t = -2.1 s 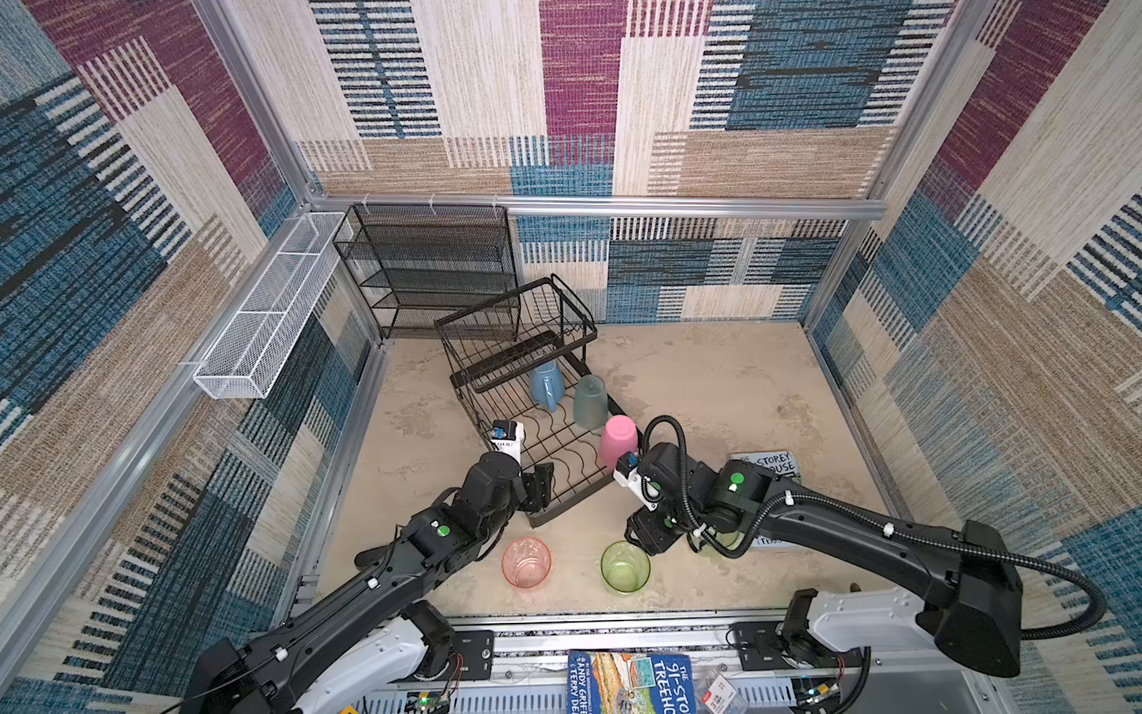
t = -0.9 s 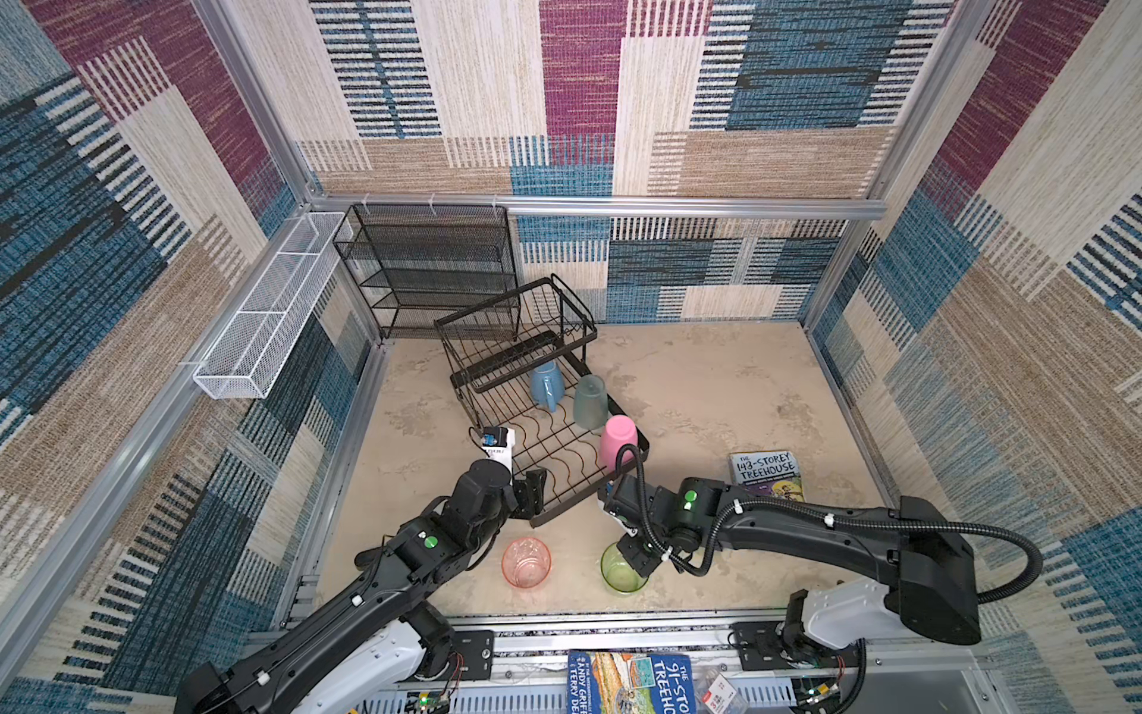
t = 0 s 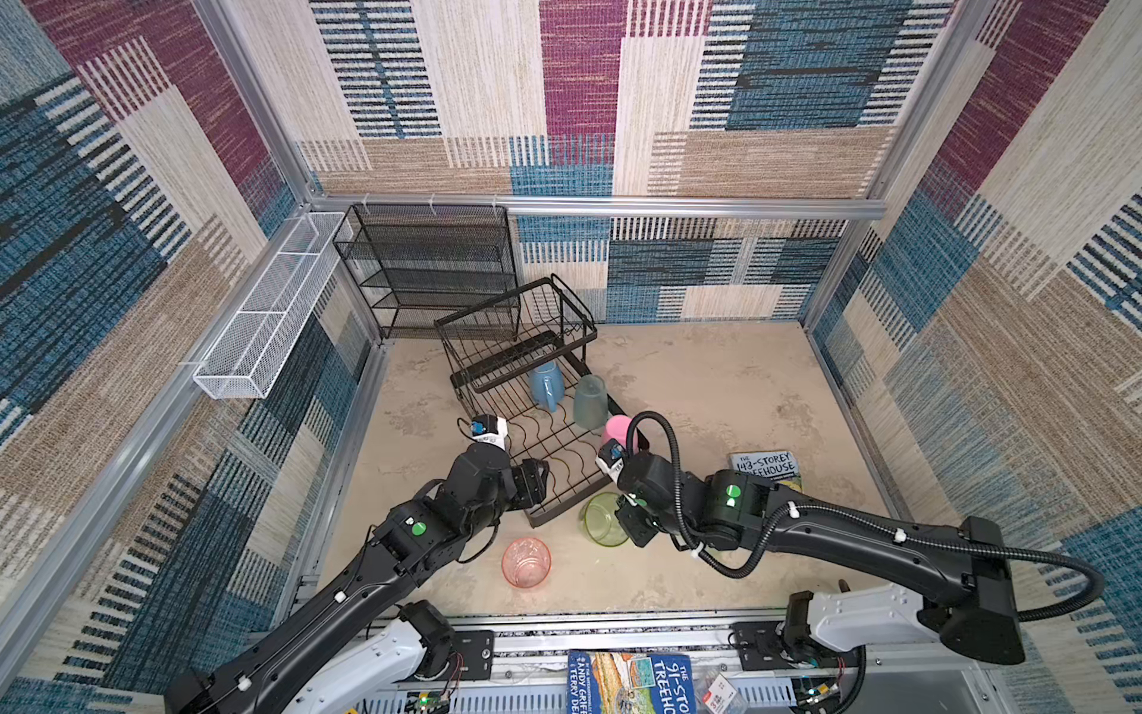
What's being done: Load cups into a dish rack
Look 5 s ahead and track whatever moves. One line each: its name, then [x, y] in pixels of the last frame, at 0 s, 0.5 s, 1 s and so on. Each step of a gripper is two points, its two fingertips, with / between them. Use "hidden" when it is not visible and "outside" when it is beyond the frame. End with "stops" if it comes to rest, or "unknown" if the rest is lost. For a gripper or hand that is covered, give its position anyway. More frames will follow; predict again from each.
translucent green cup: [607, 519] [600, 479] [601, 445] [600, 439] [597, 442] [597, 440] [596, 432] [592, 426] [572, 437] [554, 434] [553, 439]
robot's left gripper: [516, 472]/[548, 466] [523, 486]/[550, 462] [548, 479]/[561, 435] [570, 459]/[572, 413] [586, 449]/[586, 406] [592, 444]/[591, 404] [592, 435]/[591, 400] [584, 423]/[591, 391] [558, 425]/[582, 405] [540, 436]/[574, 431] [539, 430]/[576, 431]
robot's right gripper: [619, 503]/[621, 501] [609, 460]/[612, 458] [628, 434]/[630, 432] [624, 429]/[627, 427] [613, 433]/[615, 431] [611, 425]/[613, 423] [612, 421]/[615, 418] [616, 424]/[634, 409] [632, 420]/[652, 408] [638, 415]/[659, 404] [640, 416]/[661, 406]

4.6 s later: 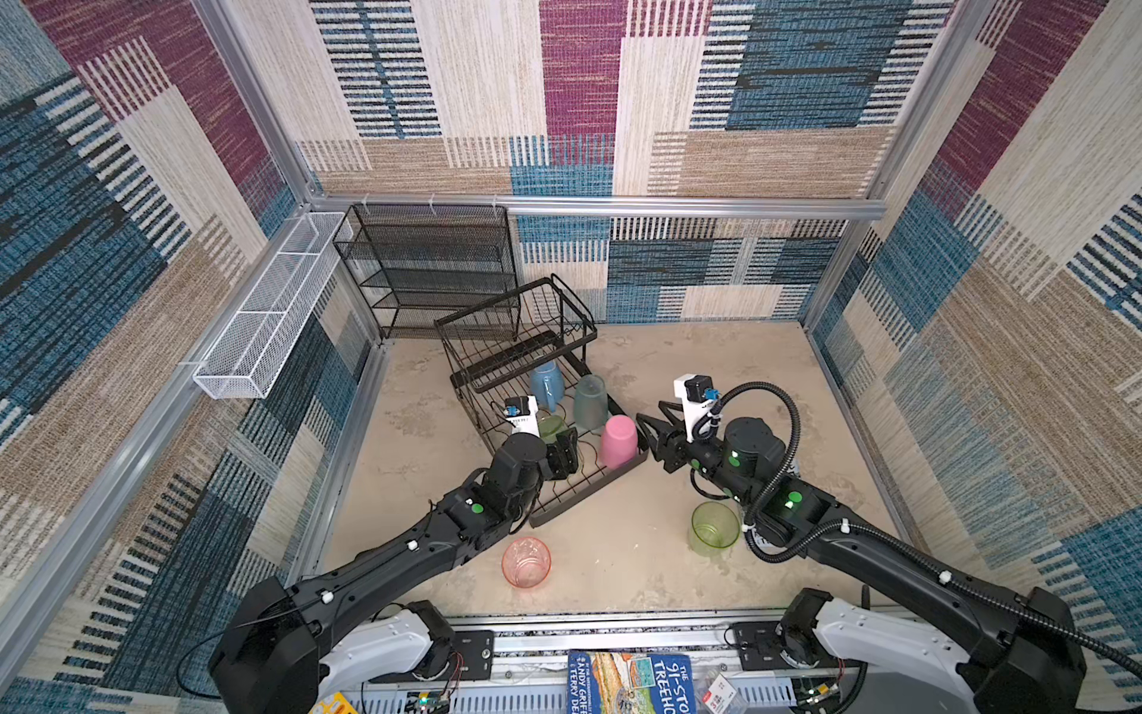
translucent green cup: [550, 432] [554, 441] [560, 444] [565, 446] [571, 448] stops
robot's left gripper: [539, 434]/[574, 431] [538, 431]/[575, 433] [537, 434]/[574, 435] [544, 436]/[580, 436] [553, 432]/[589, 433] stops
robot's right gripper: [638, 416]/[660, 405] [643, 413]/[664, 404] [648, 409]/[669, 402] [656, 408]/[677, 402] [659, 409]/[681, 404] stops

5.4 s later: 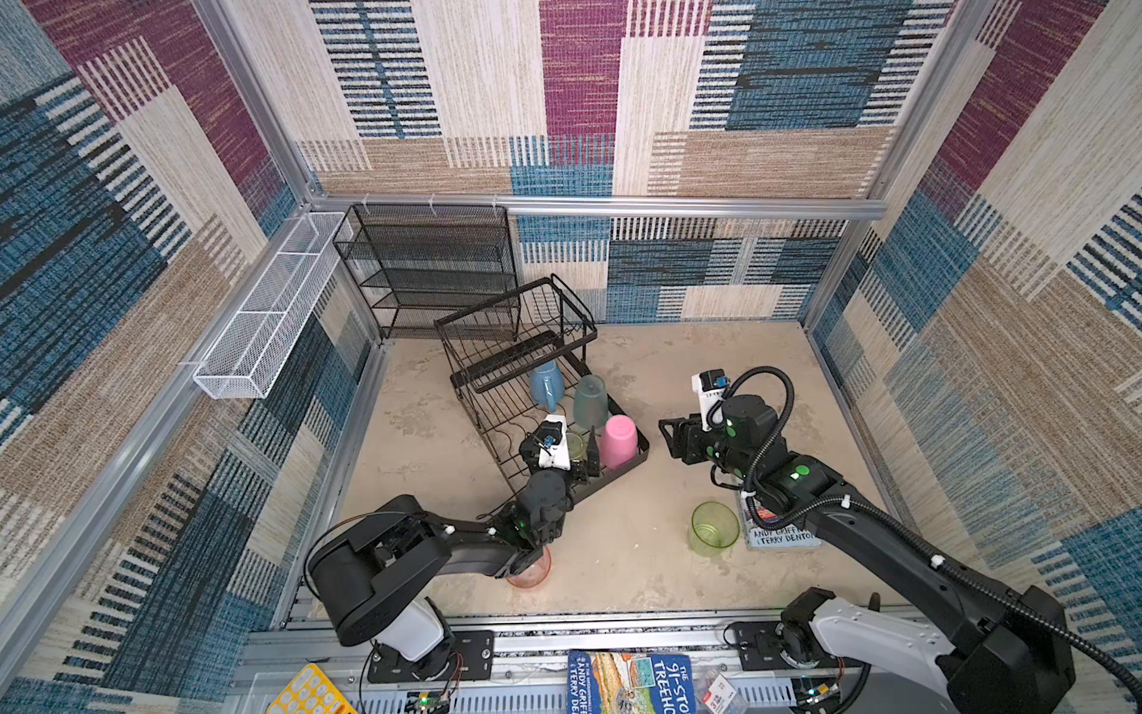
translucent green cup: [714, 527] [714, 527] [714, 527] [714, 527] [714, 527] [713, 527] [710, 527] [696, 499] [690, 443] [682, 367] [656, 306]
robot's left gripper: [546, 424]/[593, 429] [540, 418]/[588, 425] [562, 409]/[608, 428] [558, 411]/[602, 428] [556, 413]/[599, 427] [554, 416]/[597, 429] [554, 422]/[596, 432] [555, 425]/[597, 432] [563, 423]/[602, 422] [586, 373]/[624, 361] [579, 325]/[604, 293]
robot's right gripper: [660, 423]/[689, 418] [660, 426]/[689, 422] [662, 442]/[690, 440] [679, 474]/[706, 475] [680, 508]/[703, 508] [686, 526]/[701, 526] [688, 525]/[691, 526] [680, 494]/[682, 494] [674, 446]/[676, 446] [688, 349]/[689, 349] [663, 291]/[664, 291]

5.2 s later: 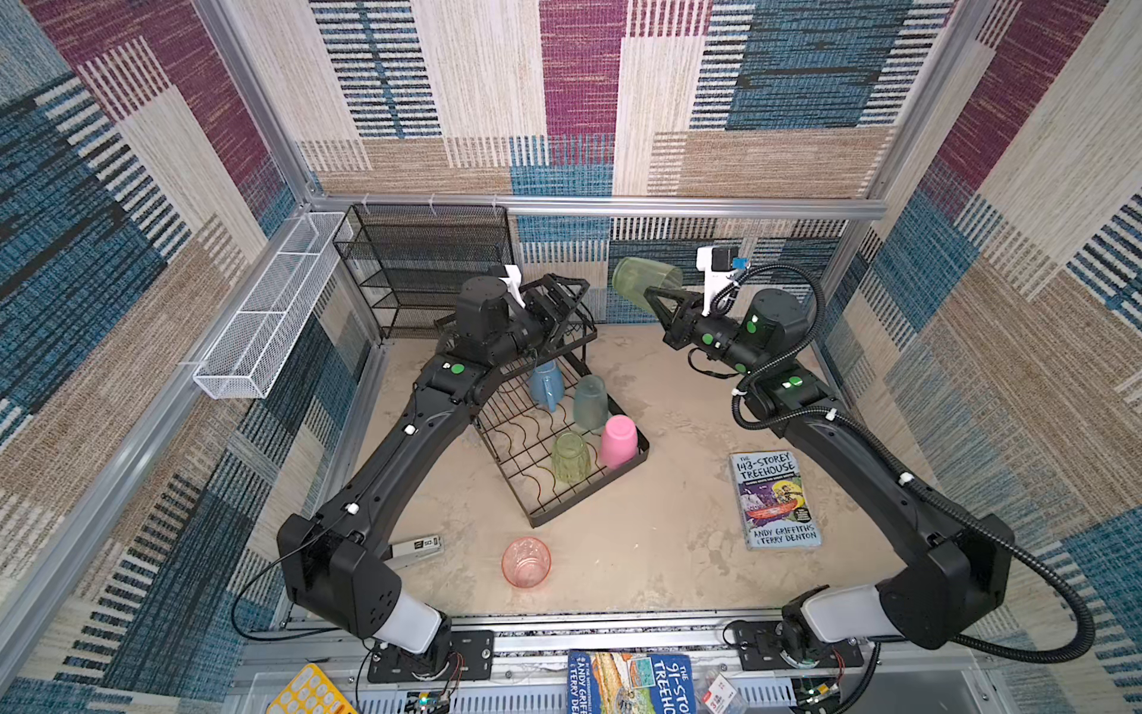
translucent green cup: [646, 282] [615, 281] [596, 292] [580, 303] [576, 307] [574, 309] [570, 310] [556, 309] [540, 308] stops
robot's left gripper: [568, 320]/[588, 284] [558, 314]/[570, 275] [554, 313]/[563, 273] [558, 313]/[563, 274] [559, 310]/[562, 275] [556, 303]/[557, 274] [553, 301]/[556, 274] [533, 302]/[541, 276] [506, 286]/[528, 266] [512, 276]/[544, 270] [522, 281]/[555, 283]
robot's right gripper: [647, 291]/[648, 291] [619, 294]/[620, 293] [602, 309]/[603, 308] [583, 315]/[584, 315] [576, 318]/[576, 317] [574, 319]/[575, 318] [570, 317]/[578, 308] [570, 315]/[582, 305] [578, 315]/[593, 305] [586, 318]/[602, 307] [589, 319]/[605, 307]

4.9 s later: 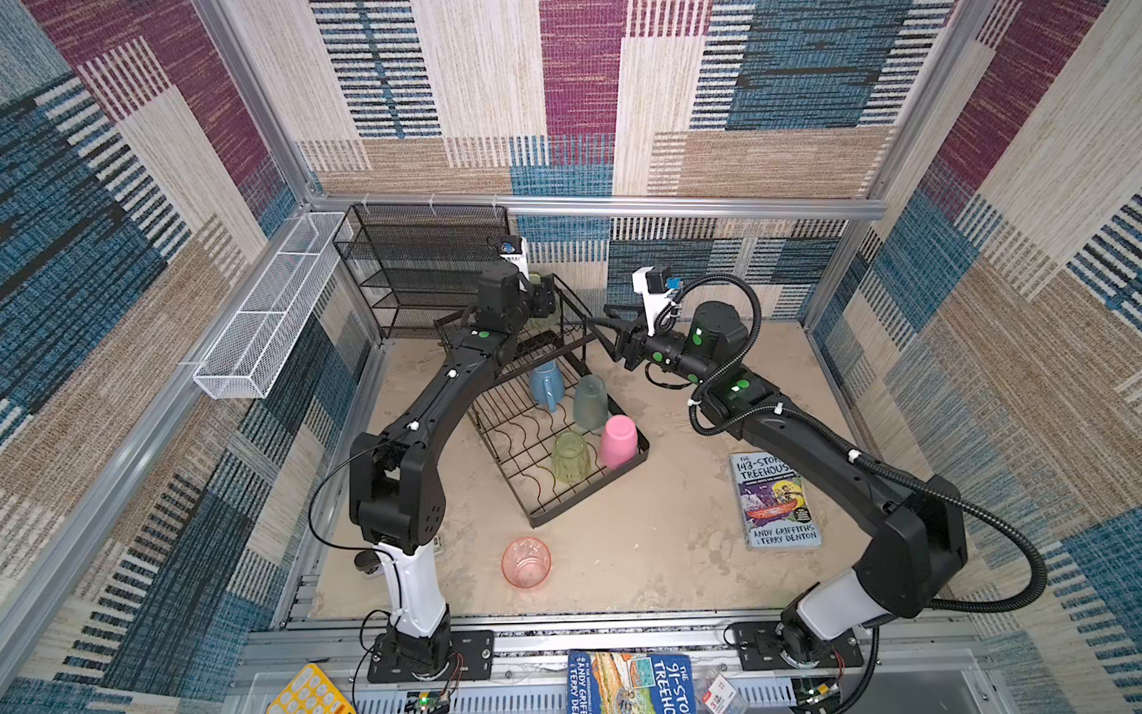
robot's left gripper: [520, 278]/[553, 278] [528, 286]/[561, 291] [520, 291]/[563, 296] [514, 279]/[561, 285] [495, 290]/[543, 292] [461, 349]/[509, 348] [452, 464]/[492, 458] [476, 535]/[510, 529] [486, 567]/[515, 565] [499, 572]/[520, 570] [498, 570]/[508, 568]
robot's right gripper: [588, 321]/[604, 309] [590, 318]/[607, 306] [592, 320]/[609, 307] [591, 319]/[612, 304] [596, 328]/[617, 316] [603, 360]/[626, 349] [602, 387]/[625, 376] [604, 398]/[626, 388] stops

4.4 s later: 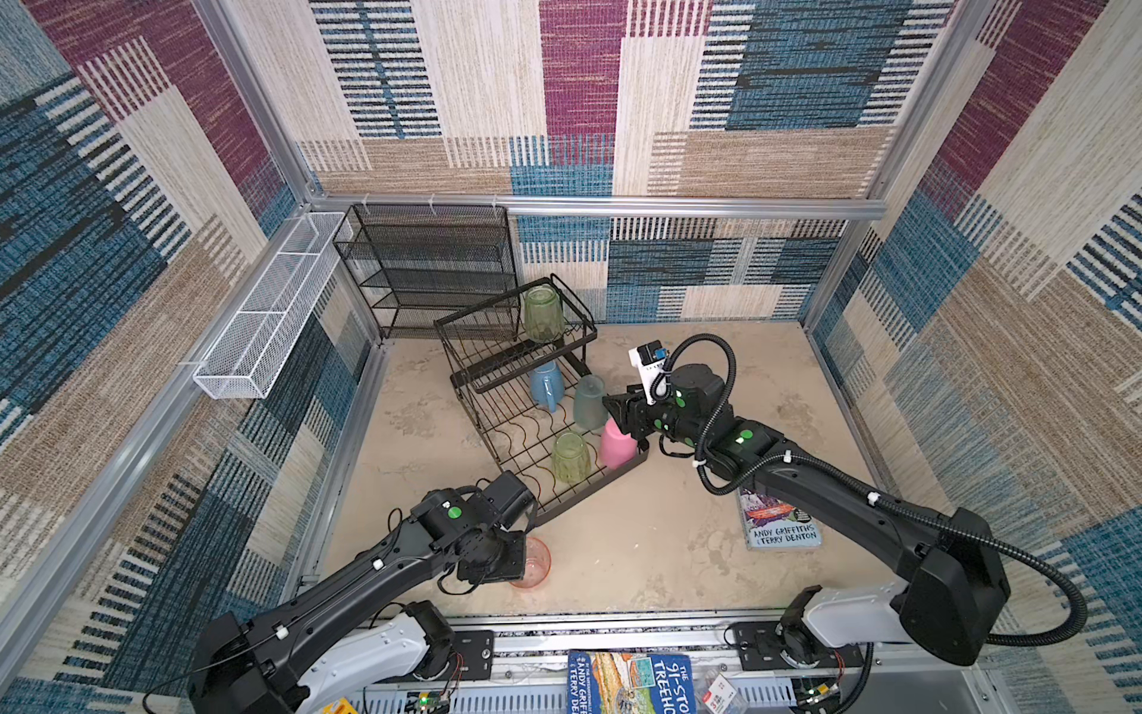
translucent pink cup: [526, 562] [524, 560] [525, 556] [537, 544] [611, 474] [652, 381] [663, 342] [674, 319] [683, 313] [691, 311] [698, 315]
robot's left gripper: [499, 573]/[522, 571] [498, 571]/[511, 569] [500, 562]/[504, 562] [513, 552]/[517, 552] [593, 482]/[597, 482] [632, 379]/[636, 379] [645, 330]/[648, 330] [653, 323]/[656, 322] [662, 314]/[665, 313] [672, 314]/[674, 313] [681, 321]/[683, 320]
robot's right gripper: [603, 400]/[626, 390] [605, 399]/[628, 389] [606, 398]/[629, 388] [608, 392]/[632, 383] [649, 349]/[673, 349] [693, 300]/[707, 319] [705, 290]/[699, 320] stops

